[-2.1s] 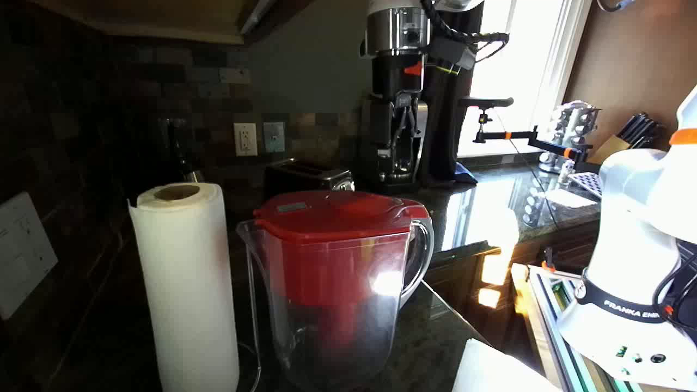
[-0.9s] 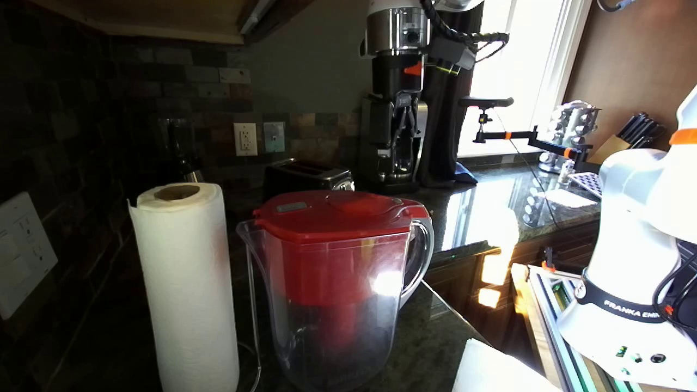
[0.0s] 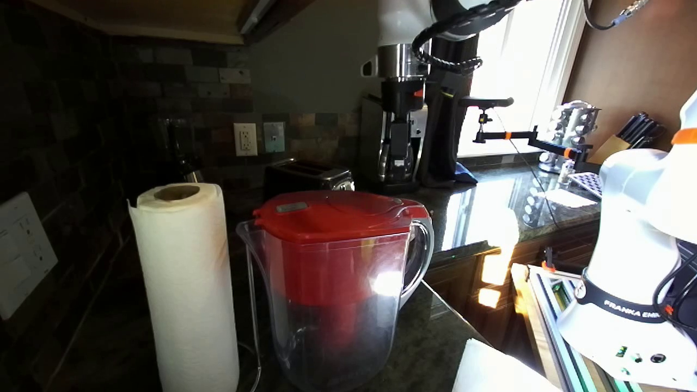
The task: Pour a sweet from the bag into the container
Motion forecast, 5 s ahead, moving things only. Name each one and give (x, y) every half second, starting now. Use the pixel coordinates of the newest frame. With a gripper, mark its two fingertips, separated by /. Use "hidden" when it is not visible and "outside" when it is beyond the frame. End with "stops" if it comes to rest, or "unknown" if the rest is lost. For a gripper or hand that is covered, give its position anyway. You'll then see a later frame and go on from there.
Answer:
gripper: (402, 161)/(399, 175) (410, 167)/(416, 178) (411, 167)/(417, 178) (416, 162)/(423, 174) (422, 164)/(431, 175) (416, 176)/(424, 187) (414, 179)/(422, 191) (413, 187)/(421, 197) (413, 191)/(421, 199) (414, 194)/(422, 201) (411, 197)/(419, 205)

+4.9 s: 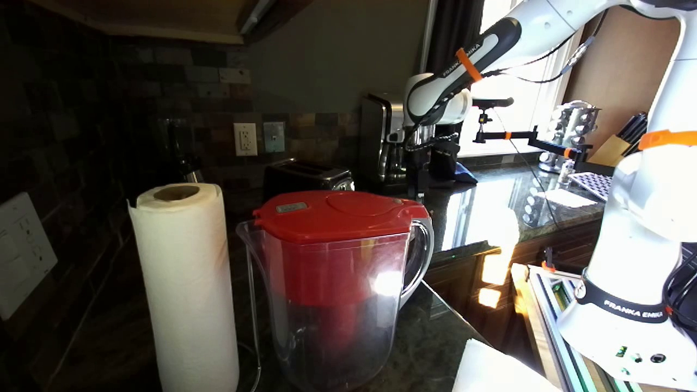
clear plastic bag of sweets: hidden hidden hidden hidden hidden (395, 217) (396, 214) (396, 213) (397, 210) (396, 204) (393, 194)
gripper: (412, 197)/(420, 204) (408, 203)/(413, 210) (402, 206)/(406, 213) (401, 211)/(402, 214) (400, 212)/(400, 212) (396, 206)/(396, 206) (395, 203)/(395, 203) (398, 204)/(398, 205) (399, 202)/(399, 202) (398, 197)/(398, 197) (395, 181)/(396, 181)

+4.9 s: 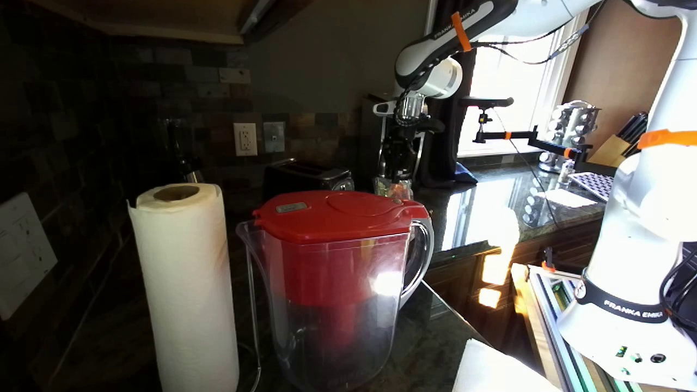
clear plastic bag of sweets: (393, 194) (392, 192) (390, 199) (386, 209) (382, 208) (377, 198) (369, 192) (367, 188) (368, 186) stops
gripper: (396, 183)/(396, 183) (394, 175)/(395, 176) (393, 184)/(394, 184) (386, 199)/(387, 199) (382, 197)/(382, 197) (379, 182)/(379, 183) (374, 176)/(374, 177) (373, 171)/(373, 172) (372, 169)/(372, 170) (370, 164)/(370, 164) (368, 164)/(368, 164)

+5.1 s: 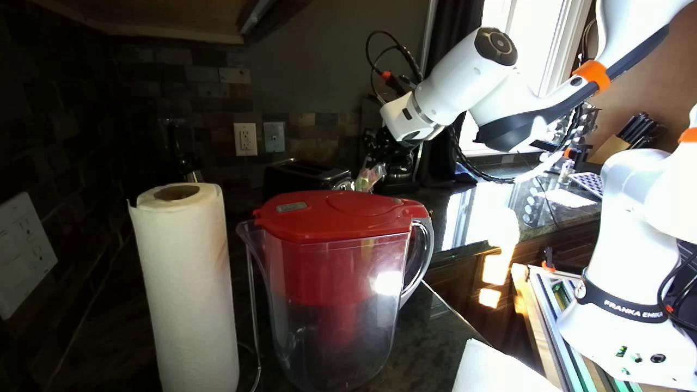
clear plastic bag of sweets: (367, 182) (376, 185) (384, 181) (391, 177) (399, 173) (402, 186) (405, 199) (402, 209) (401, 212) hidden hidden
gripper: (368, 164)/(368, 164) (376, 170)/(377, 170) (387, 162)/(388, 162) (393, 157)/(393, 158) (401, 161)/(401, 161) (404, 175)/(405, 175) (406, 190)/(406, 190) (403, 199)/(403, 199) (398, 195)/(402, 199) (400, 173)/(410, 184) (411, 150)/(420, 163)

